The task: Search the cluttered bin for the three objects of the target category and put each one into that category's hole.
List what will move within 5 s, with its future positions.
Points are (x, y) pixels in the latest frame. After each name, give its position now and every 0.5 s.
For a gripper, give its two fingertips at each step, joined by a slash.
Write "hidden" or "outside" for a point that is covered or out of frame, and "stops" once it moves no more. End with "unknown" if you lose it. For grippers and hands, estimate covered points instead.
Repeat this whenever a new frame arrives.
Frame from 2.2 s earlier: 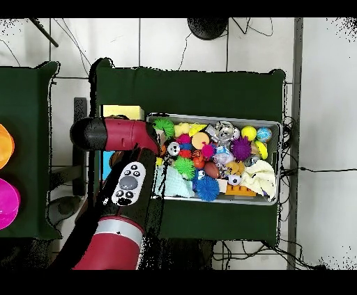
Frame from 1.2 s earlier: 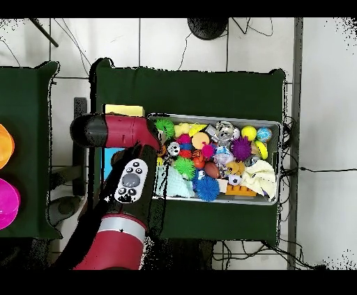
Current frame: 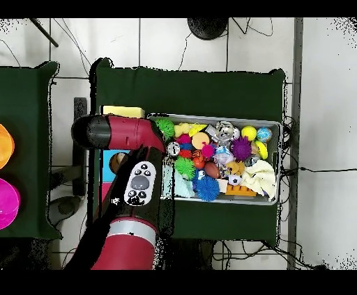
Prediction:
gripper: (124, 122)/(132, 126) (127, 123)/(127, 123) (127, 119)/(127, 119) (129, 116)/(129, 116) (141, 118)/(141, 118) (160, 115)/(160, 115) (190, 114)/(190, 114) (218, 120)/(218, 120) (228, 127)/(228, 127) (222, 138)/(222, 138) (220, 148)/(220, 148)

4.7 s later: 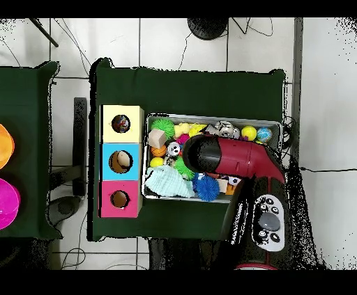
blue and white crumpled wrapper: hidden hidden hidden hidden (223, 155) (223, 155) (223, 154) (223, 154) (223, 151) (223, 147) (223, 148)
purple spiky ball: hidden hidden (241, 149) (241, 149) (241, 149) (242, 148) (243, 148) (245, 149) (247, 148) (252, 148) (254, 150)
gripper: (220, 145)/(220, 145) (224, 151)/(224, 151) (229, 151)/(231, 152) (225, 153)/(236, 158) (224, 156)/(234, 160) (223, 160)/(233, 164) (222, 163)/(232, 166) (221, 168)/(230, 171) (223, 167)/(233, 170) (221, 151)/(231, 154) (222, 159)/(231, 161)

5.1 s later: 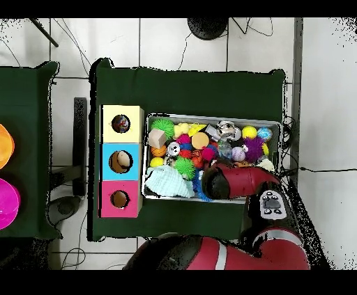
blue and white crumpled wrapper: (224, 149) (224, 152) (222, 147) (211, 132) (204, 126) (208, 130) stops
gripper: (223, 160)/(231, 162) (223, 164)/(232, 167) (221, 158)/(229, 160) (212, 141)/(221, 143) (201, 134)/(212, 137) (205, 150)/(215, 154) (204, 156)/(214, 161) (210, 162)/(221, 166) (217, 169)/(227, 171) (220, 165)/(230, 167) (223, 164)/(232, 166)

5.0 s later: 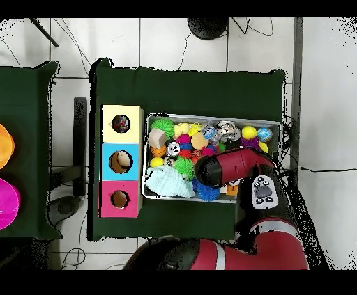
gripper: (223, 165)/(232, 166) (225, 165)/(234, 167) (229, 167)/(231, 167) (228, 173)/(228, 173) (227, 167)/(227, 167) (227, 150)/(227, 150) (225, 137)/(225, 137) (215, 130)/(215, 130) (189, 128)/(189, 128) (156, 131)/(156, 131) (136, 142)/(136, 142)

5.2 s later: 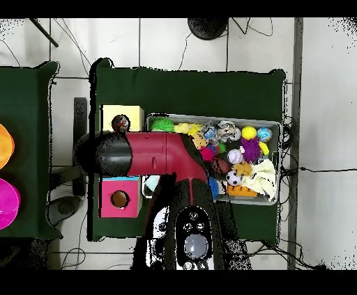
gripper: (136, 143)/(136, 143) (133, 148)/(133, 148) (125, 153)/(125, 153) (117, 153)/(117, 153) (123, 140)/(123, 140) (134, 124)/(134, 124) (133, 122)/(133, 122) (118, 123)/(118, 123) (111, 123)/(111, 123) (116, 125)/(116, 125) (123, 127)/(123, 127)

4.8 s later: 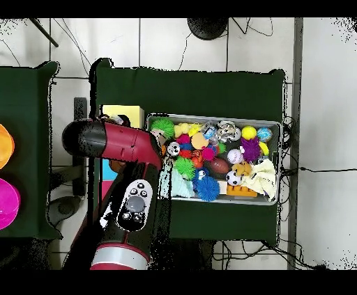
gripper: (120, 126)/(120, 126) (130, 125)/(130, 125) (140, 124)/(140, 124) (143, 121)/(143, 121) (136, 124)/(136, 124) (130, 129)/(130, 129) (128, 126)/(132, 129) (126, 123)/(134, 131) (128, 124)/(136, 132) (130, 118)/(139, 126) (135, 107)/(145, 117)

